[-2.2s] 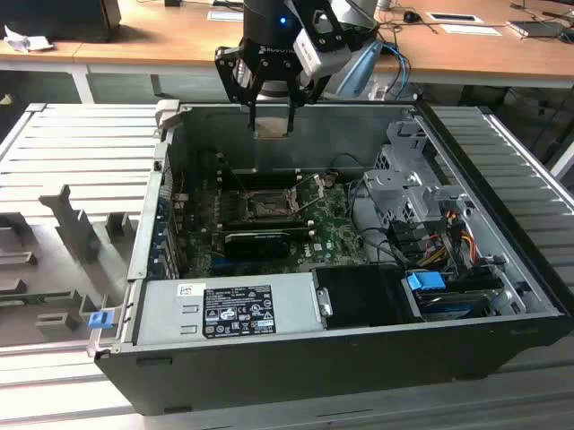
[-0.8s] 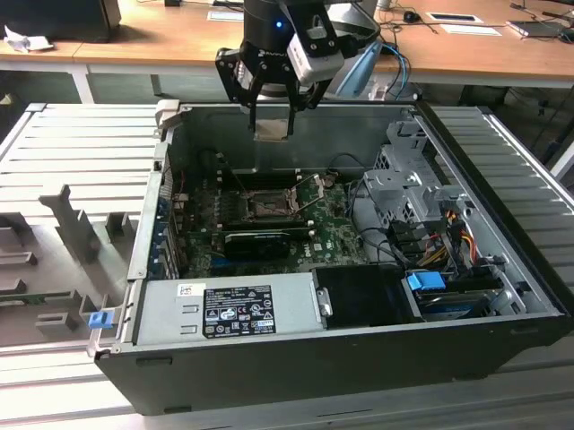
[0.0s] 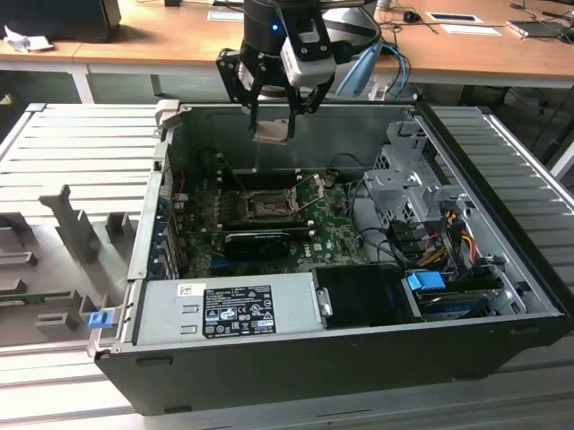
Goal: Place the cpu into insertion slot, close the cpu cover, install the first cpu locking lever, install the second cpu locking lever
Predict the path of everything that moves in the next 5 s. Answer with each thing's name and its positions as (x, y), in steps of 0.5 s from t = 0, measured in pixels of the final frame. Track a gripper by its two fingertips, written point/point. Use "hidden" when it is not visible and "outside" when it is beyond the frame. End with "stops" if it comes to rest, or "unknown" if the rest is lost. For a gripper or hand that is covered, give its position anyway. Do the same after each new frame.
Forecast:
gripper: (296, 142)/(264, 137) (298, 144)/(266, 137) (298, 145)/(267, 136) (299, 146)/(269, 136) (299, 147)/(271, 136) (300, 148)/(272, 136) (300, 149)/(273, 136) (300, 150)/(275, 136) stops

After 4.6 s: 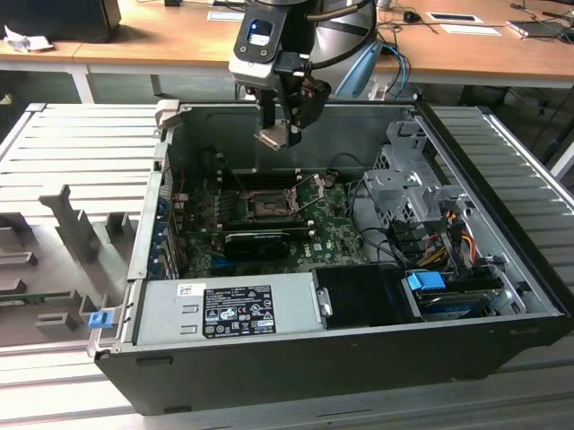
silver cpu chip: (276, 134) (277, 135) (277, 136) (278, 137) (278, 139) (278, 142) (278, 144) (279, 147) (279, 149) stops
gripper: (300, 153)/(277, 137) (299, 154)/(279, 137) (299, 155)/(280, 138) (298, 157)/(282, 138) (298, 159)/(283, 140) (297, 161)/(285, 141) (296, 163)/(286, 143) (296, 165)/(287, 145) (295, 169)/(287, 149) stops

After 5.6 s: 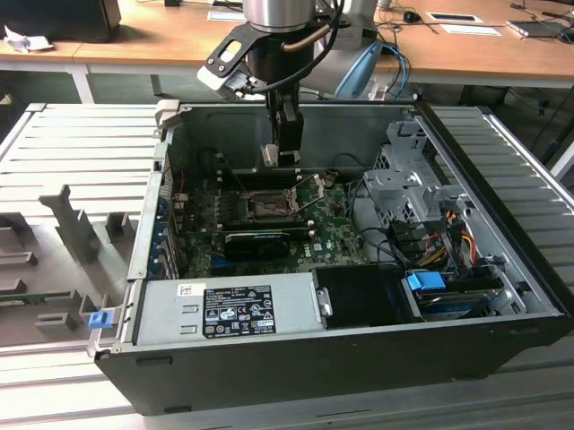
silver cpu chip: (280, 154) (280, 156) (280, 158) (280, 161) (280, 164) (280, 166) (279, 169) (278, 173) (278, 177) stops
gripper: (293, 175)/(288, 154) (293, 176)/(289, 156) (293, 179)/(288, 159) (292, 182)/(288, 161) (292, 185)/(288, 164) (292, 187)/(287, 166) (291, 190)/(287, 169) (290, 194)/(286, 173) (289, 198)/(286, 177) stops

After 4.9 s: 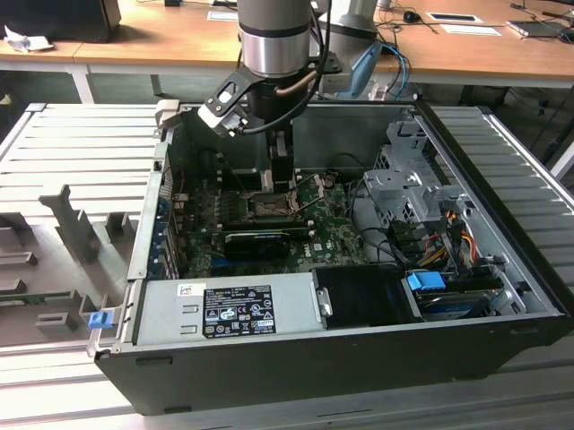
silver cpu chip: (278, 180) (277, 183) (277, 187) (276, 191) (275, 193) (275, 193) (273, 195) (272, 197) (271, 198) stops
gripper: (289, 201)/(286, 180) (288, 204)/(286, 184) (287, 208)/(285, 188) (285, 211)/(283, 191) (284, 214)/(282, 194) (284, 213)/(281, 193) (282, 214)/(280, 195) (279, 215)/(277, 196) (279, 215)/(276, 196) (278, 220)/(276, 201) (277, 222)/(276, 203)

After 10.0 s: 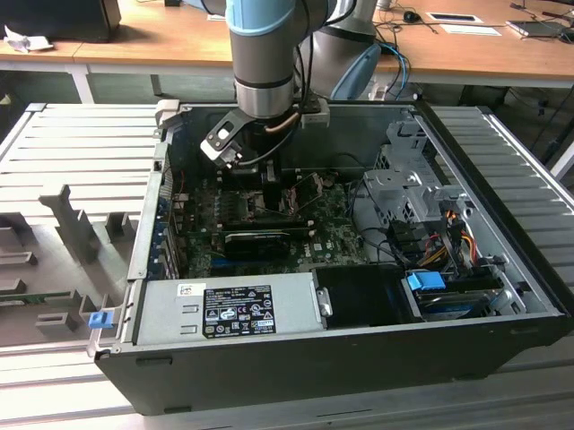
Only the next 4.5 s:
gripper: (278, 220)/(276, 198) (278, 216)/(277, 201) (278, 212)/(277, 204) (277, 207)/(277, 207) (277, 206)/(277, 206) (277, 205)/(277, 205) (279, 203)/(279, 202) (280, 194)/(280, 194) (280, 190)/(280, 189) (286, 188)/(286, 188)

